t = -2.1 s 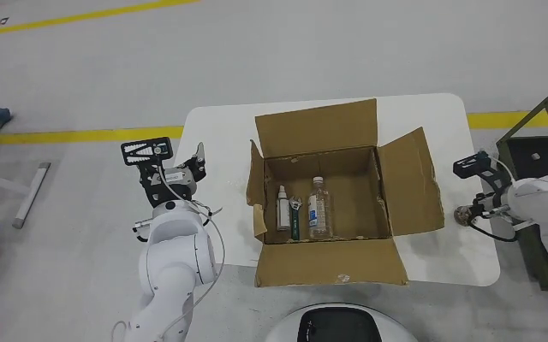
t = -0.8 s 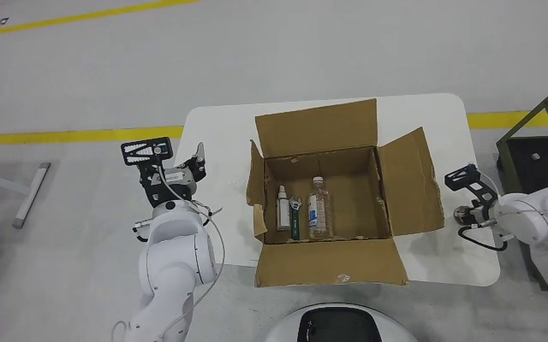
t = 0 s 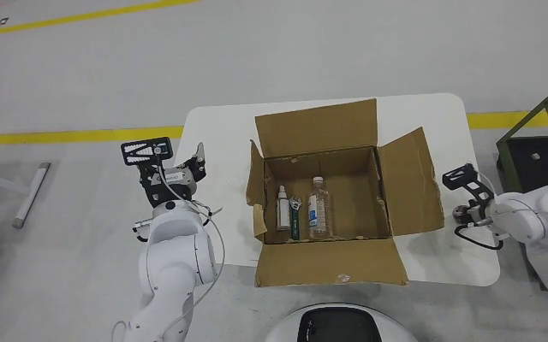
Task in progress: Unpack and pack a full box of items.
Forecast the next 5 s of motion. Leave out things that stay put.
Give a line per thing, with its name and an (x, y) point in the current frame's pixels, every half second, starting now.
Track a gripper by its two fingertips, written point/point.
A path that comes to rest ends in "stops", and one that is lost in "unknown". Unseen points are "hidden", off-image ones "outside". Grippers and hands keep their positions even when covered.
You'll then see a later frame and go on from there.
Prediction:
round metal flange: (462, 215) (462, 215) (468, 193) (456, 187) (432, 192) (408, 198) (377, 203) (352, 205) (343, 207) stops
robot's right gripper: (455, 217)/(477, 209) (457, 217)/(472, 212) (459, 204)/(467, 201) (501, 160)/(499, 162) (443, 178)/(442, 177) (399, 200)/(400, 197) (380, 197)/(383, 195) (347, 206)/(353, 203) (340, 206)/(346, 202) (335, 208)/(342, 202) (330, 201)/(340, 194)

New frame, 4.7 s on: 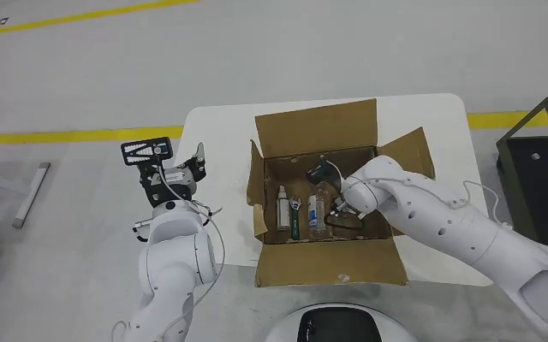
robot's left gripper: (137, 157)/(207, 146) (137, 157)/(207, 146) (137, 157)/(207, 146) (137, 157)/(207, 146) (137, 157)/(207, 146) (137, 157)/(207, 146) (143, 161)/(209, 150) (151, 163)/(216, 154) (151, 163)/(216, 154) (195, 161)/(238, 168) (242, 175)/(243, 175)
robot's right gripper: (333, 210)/(344, 200) (330, 177)/(331, 177) (453, 105)/(453, 105) (433, 156)/(433, 157) (369, 190)/(369, 190) (356, 207)/(356, 207) (384, 147)/(384, 147) (429, 131)/(429, 131) (456, 110)/(457, 109) (461, 110)/(462, 110) (457, 114)/(457, 114)

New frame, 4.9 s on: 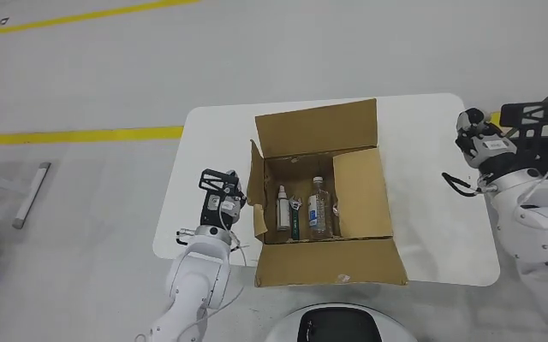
brown cardboard box: (325, 195) (326, 195) (326, 195) (326, 195) (326, 195) (326, 195) (326, 197) (327, 211) (328, 216) stops
robot's left gripper: (235, 174)/(236, 174) (274, 176)/(275, 176) (288, 187)/(288, 187) (277, 183)/(290, 192) (240, 160)/(294, 189) (210, 166)/(268, 185) (207, 165)/(266, 183) (190, 169)/(248, 184) (181, 172)/(240, 184) (183, 170)/(243, 185) (208, 196)/(254, 240)
robot's right gripper: (459, 113)/(459, 113) (458, 116)/(459, 116) (478, 105)/(479, 105) (444, 102)/(444, 102) (400, 106)/(400, 106) (368, 111)/(368, 112) (365, 109)/(365, 109) (367, 122)/(367, 122) (365, 150)/(366, 150) (361, 161)/(361, 161) (361, 163)/(361, 162)

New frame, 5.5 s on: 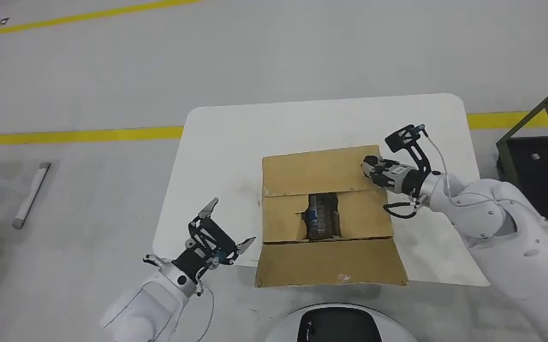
brown cardboard box: (328, 216) (328, 216) (328, 216) (327, 207) (326, 200) stops
robot's left gripper: (211, 197)/(255, 242) (212, 223)/(244, 270) (238, 235)/(264, 287) (250, 212)/(279, 263) (235, 181)/(268, 225) (243, 184)/(271, 227) (232, 180)/(264, 223) (216, 182)/(253, 224) (212, 183)/(255, 220) (208, 189)/(250, 221) (210, 192)/(251, 223)
robot's right gripper: (360, 165)/(360, 165) (359, 168)/(360, 168) (358, 167)/(359, 167) (360, 164)/(360, 164) (372, 142)/(373, 141) (347, 166)/(347, 166) (339, 174)/(340, 174) (339, 175)/(339, 175) (337, 179)/(337, 179) stops

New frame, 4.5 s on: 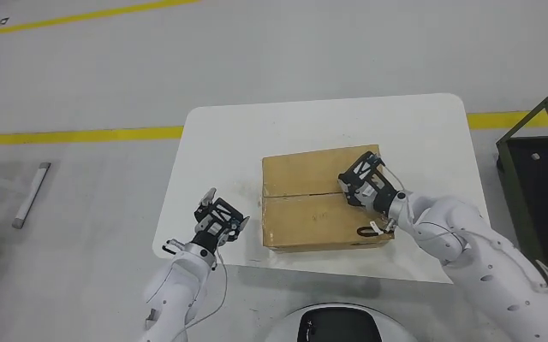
robot's left gripper: (208, 189)/(250, 221) (210, 192)/(251, 223) (223, 193)/(263, 222) (219, 184)/(262, 206) (211, 174)/(257, 193) (215, 167)/(262, 188) (216, 163)/(264, 185) (214, 160)/(263, 182) (231, 150)/(281, 178) (265, 146)/(311, 185) (304, 150)/(345, 197)
robot's right gripper: (336, 181)/(336, 181) (336, 182)/(336, 182) (337, 182)/(338, 182) (336, 180)/(337, 180) (336, 177)/(336, 177) (337, 176)/(337, 176) (335, 174)/(335, 173) (334, 184)/(334, 184) (338, 177)/(338, 177) (386, 145)/(387, 145) (419, 145)/(419, 145)

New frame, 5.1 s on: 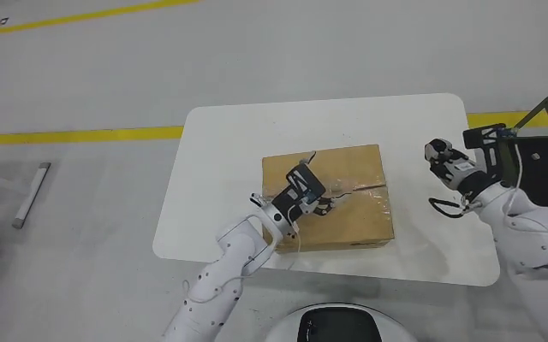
robot's left gripper: (310, 151)/(351, 199) (325, 150)/(367, 202) (252, 158)/(305, 193) (214, 174)/(270, 200) stops
robot's right gripper: (423, 146)/(424, 145) (427, 153)/(428, 153) (408, 165)/(413, 166) (400, 165)/(404, 169) (359, 169)/(379, 177) (344, 174)/(367, 181) (345, 176)/(363, 182) (346, 193)/(346, 193) (333, 195)/(340, 193) (329, 191)/(365, 156) (332, 196)/(369, 156)

